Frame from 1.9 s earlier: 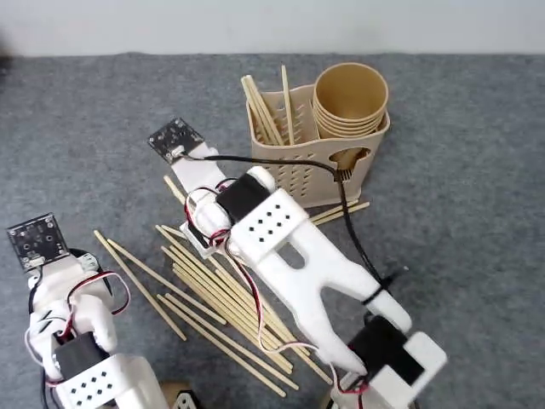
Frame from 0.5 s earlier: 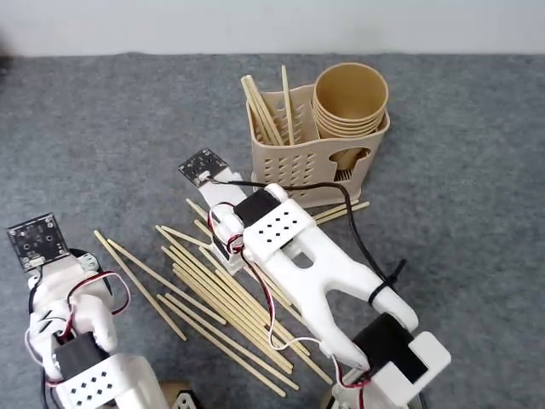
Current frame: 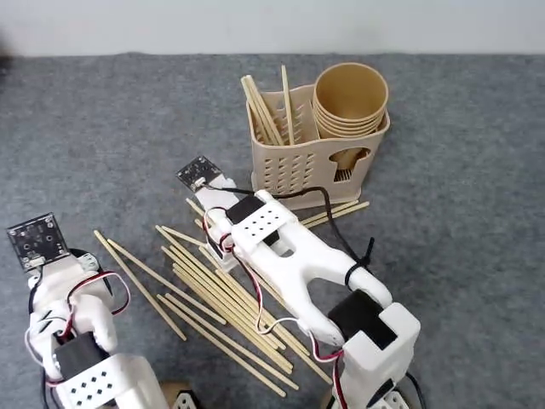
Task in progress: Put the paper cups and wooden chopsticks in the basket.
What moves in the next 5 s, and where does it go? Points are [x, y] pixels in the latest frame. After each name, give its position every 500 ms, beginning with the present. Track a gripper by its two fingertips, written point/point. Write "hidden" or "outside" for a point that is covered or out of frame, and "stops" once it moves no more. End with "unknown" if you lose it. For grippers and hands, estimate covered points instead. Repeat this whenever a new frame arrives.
wooden chopstick: hidden [244, 253] [234, 239] [240, 160] [267, 79] [283, 92] [272, 141] [271, 147] [271, 147] [271, 147] hidden
wooden chopstick: hidden hidden hidden [276, 278] [276, 278] [276, 278] [276, 278] [276, 278] [276, 278] [273, 263] [267, 226]
wooden chopstick: [238, 252] [231, 256] stops
right gripper: [235, 257]/[252, 244] [238, 252]/[244, 247] [232, 241]/[238, 237] [233, 160]/[243, 155] [257, 75]/[270, 71] [277, 72]/[294, 65] [270, 104]/[302, 89] [248, 216]/[273, 202] [251, 258]/[269, 246] [253, 247]/[266, 238] [247, 209]/[260, 201]

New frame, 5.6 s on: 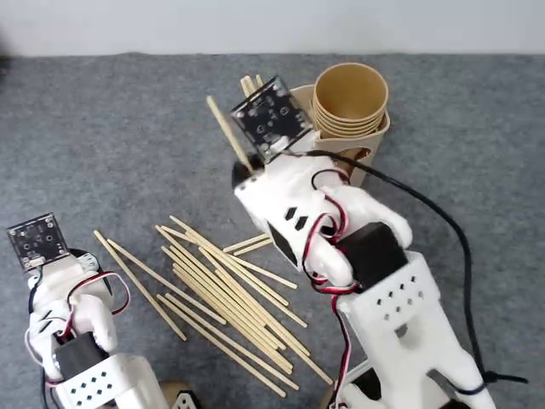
wooden chopstick: [260, 182] [264, 112] [288, 68] [283, 94] [277, 121] [275, 131] stops
wooden chopstick: [230, 260] [230, 260] [230, 260] [230, 260] [230, 260] [230, 260] [227, 262] [229, 265] [227, 245] [237, 176] [259, 120]
wooden chopstick: [247, 278] [247, 278] [247, 278] [247, 278] [247, 278] [247, 278] [243, 281] [242, 284] [240, 273] [244, 263] [243, 262]
right gripper: [241, 163]/[252, 157] [248, 96]/[261, 91] [279, 54]/[291, 50] [260, 142]/[275, 134] [240, 231]/[258, 219] [232, 274]/[249, 259] [229, 275]/[239, 265] [230, 273]/[237, 267] [227, 253]/[235, 247] [230, 174]/[241, 168] [252, 115]/[263, 111]

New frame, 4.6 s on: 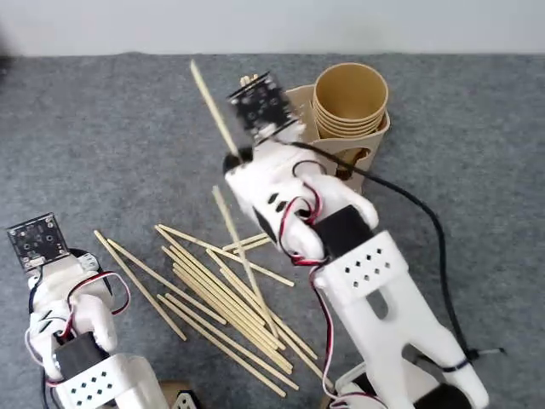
wooden chopstick: [240, 161] [264, 109] [282, 80] [278, 130] stops
wooden chopstick: [245, 262] [242, 262] [240, 262] [240, 262] [240, 262] [240, 262] [241, 260] [237, 254] [232, 214] [254, 126] [283, 85]
wooden chopstick: [227, 255] [227, 255] [227, 255] [227, 255] [227, 255] [227, 255] [227, 255] [227, 247] [220, 201] [246, 112] [279, 72]
right gripper: [232, 156]/[243, 150] [257, 105]/[268, 101] [277, 68]/[293, 64] [269, 98]/[301, 87] [243, 213]/[266, 199] [236, 262]/[255, 248] [237, 266]/[250, 256] [235, 260]/[243, 253] [229, 218]/[238, 211] [246, 121]/[258, 115] [273, 76]/[285, 72]

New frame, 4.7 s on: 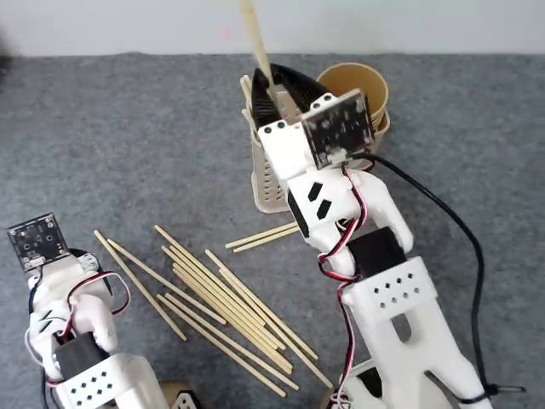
wooden chopstick: [271, 81] [290, 87] [284, 121] [283, 128] stops
wooden chopstick: [267, 68] [288, 75] [293, 117] [294, 125] stops
wooden chopstick: [294, 223] [294, 223] [294, 223] [294, 223] [294, 223] [294, 223] [294, 223] [293, 227] [289, 243] [278, 229] [265, 181]
wooden chopstick: [301, 228] [301, 228] [301, 228] [301, 228] [301, 228] [301, 228] [301, 228] [302, 231] [301, 243] [288, 232] [273, 186]
right gripper: [259, 70]/[272, 65] [283, 80]/[294, 77] [284, 99]/[307, 91] [272, 175]/[295, 164] [273, 232]/[290, 218] [275, 254]/[284, 234] [275, 247]/[280, 227] [273, 244]/[277, 228] [270, 242]/[271, 235] [256, 225]/[260, 217] [231, 168]/[239, 158]

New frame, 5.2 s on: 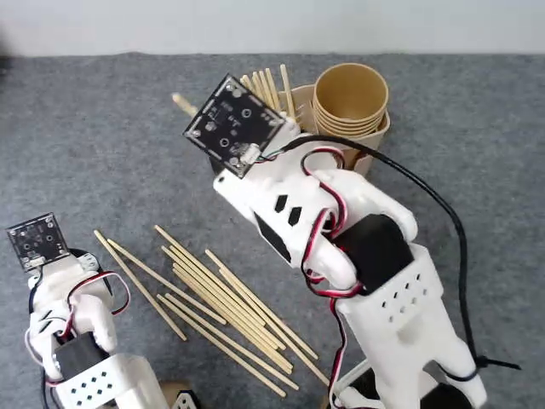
wooden chopstick: [260, 162] [274, 89] hidden hidden [270, 133] stops
wooden chopstick: [267, 168] [278, 97] hidden hidden [275, 136] stops
wooden chopstick: [210, 275] [210, 275] [210, 275] [210, 275] [210, 275] [210, 275] [210, 275] [212, 271] [216, 264] [209, 248] [207, 178]
wooden chopstick: [261, 304] [261, 304] [261, 304] [261, 304] [261, 304] [261, 304] [261, 304] [262, 304] [262, 301] [255, 291] [256, 238]
left gripper: [72, 254]/[82, 253] [72, 254]/[82, 253] [72, 254]/[82, 253] [60, 265]/[70, 263] [53, 275]/[63, 272] [64, 277]/[74, 275] [70, 279]/[80, 276] stops
right gripper: [221, 145]/[231, 135] [243, 47]/[257, 40] [266, 54]/[280, 49] [264, 153]/[281, 143] [259, 238]/[278, 224] [243, 269]/[261, 254] [235, 291]/[252, 277] [238, 294]/[251, 283] [240, 289]/[247, 282] [237, 281]/[244, 275] [230, 213]/[241, 206]

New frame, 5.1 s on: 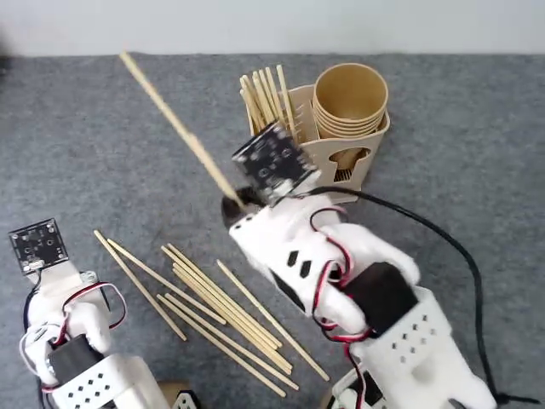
wooden chopstick: [207, 162] [244, 112] [281, 62] hidden hidden hidden [313, 153] stops
wooden chopstick: [257, 225] [272, 167] [288, 108] [289, 100] [280, 123] [272, 147] stops
right gripper: [229, 197]/[241, 189] [254, 131]/[267, 126] [279, 65]/[292, 63] [288, 50]/[305, 48] [286, 68]/[309, 64] [284, 86]/[313, 80] [245, 210]/[273, 202] [245, 291]/[267, 276] [236, 298]/[256, 283] [227, 305]/[246, 290] [218, 312]/[235, 297]

